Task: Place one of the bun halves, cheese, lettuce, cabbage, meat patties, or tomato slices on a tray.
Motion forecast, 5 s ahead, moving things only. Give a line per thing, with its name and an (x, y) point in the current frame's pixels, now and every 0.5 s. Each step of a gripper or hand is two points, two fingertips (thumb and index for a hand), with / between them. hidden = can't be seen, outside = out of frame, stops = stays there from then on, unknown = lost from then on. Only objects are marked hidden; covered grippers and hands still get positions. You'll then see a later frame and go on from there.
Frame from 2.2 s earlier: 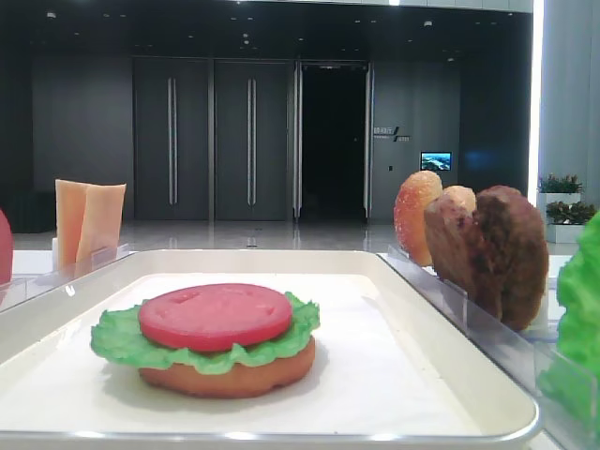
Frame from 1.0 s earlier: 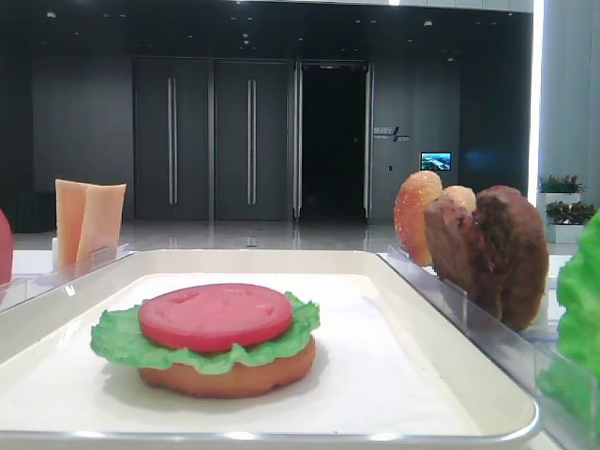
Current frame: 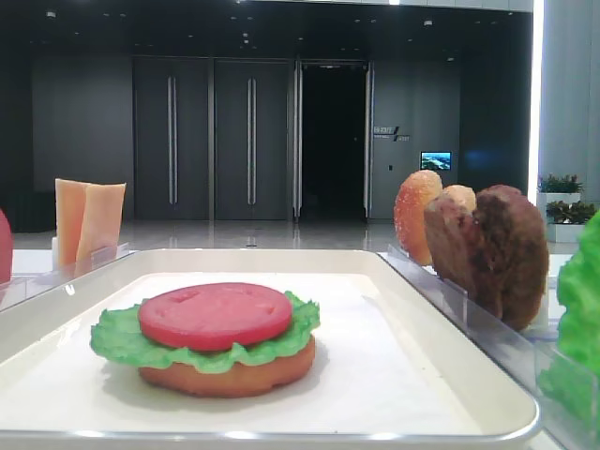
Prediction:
robot's right gripper: outside outside outside (507, 79)/(566, 87) (447, 116)/(515, 123) (403, 143)/(468, 149) (409, 191)/(476, 193) (408, 204)/(473, 206) (403, 222)/(466, 223) (416, 236)/(474, 234) (454, 236)/(475, 234)

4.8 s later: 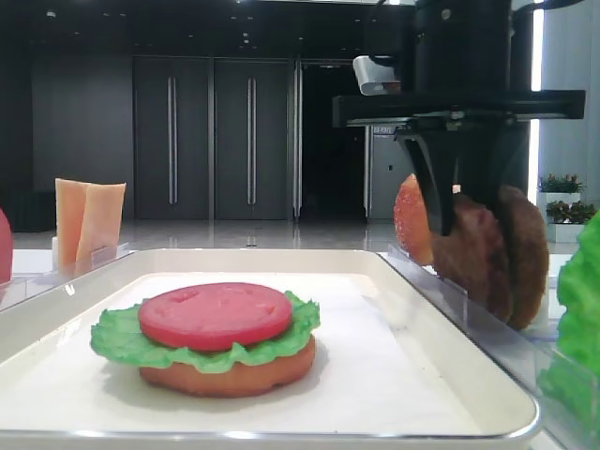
brown meat patty: (472, 258) (478, 255) (477, 197) (465, 117) (354, 101) (247, 103) (197, 149) (188, 213) (185, 230) (195, 230) (189, 241)
robot's right gripper: (441, 237)/(470, 235) (460, 236)/(481, 234) (467, 174)/(489, 173) (451, 92)/(474, 94) (347, 69)/(369, 80) (262, 61)/(284, 76) (189, 117)/(211, 136) (198, 166)/(219, 184) (204, 192)/(224, 209) (209, 187)/(228, 204) (204, 209)/(223, 227)

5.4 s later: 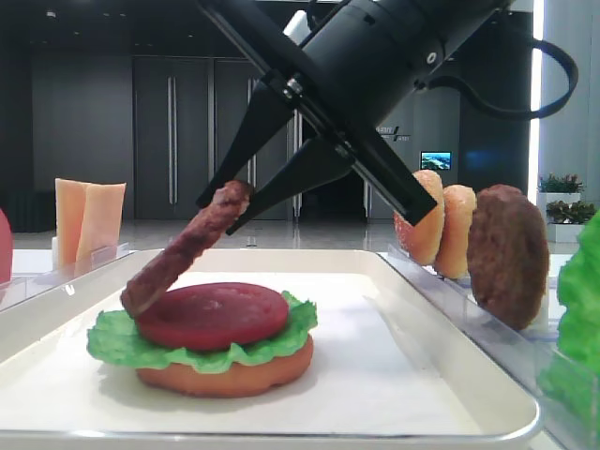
brown meat patty: (186, 248) (200, 262) (215, 286) (220, 303) stops
robot's right gripper: (203, 209)/(223, 227) (187, 198)/(244, 249) (222, 182)/(292, 233) (256, 119)/(322, 161) (345, 81)/(409, 113) (509, 103)/(573, 123) outside outside outside outside outside

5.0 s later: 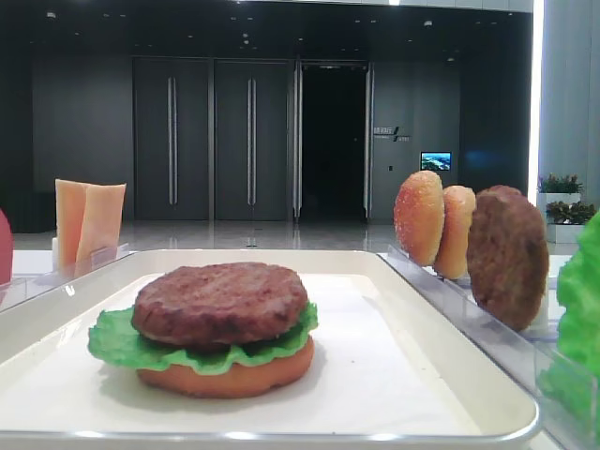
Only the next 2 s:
human hand: outside outside outside (592, 103)/(579, 111) (440, 99)/(423, 110)

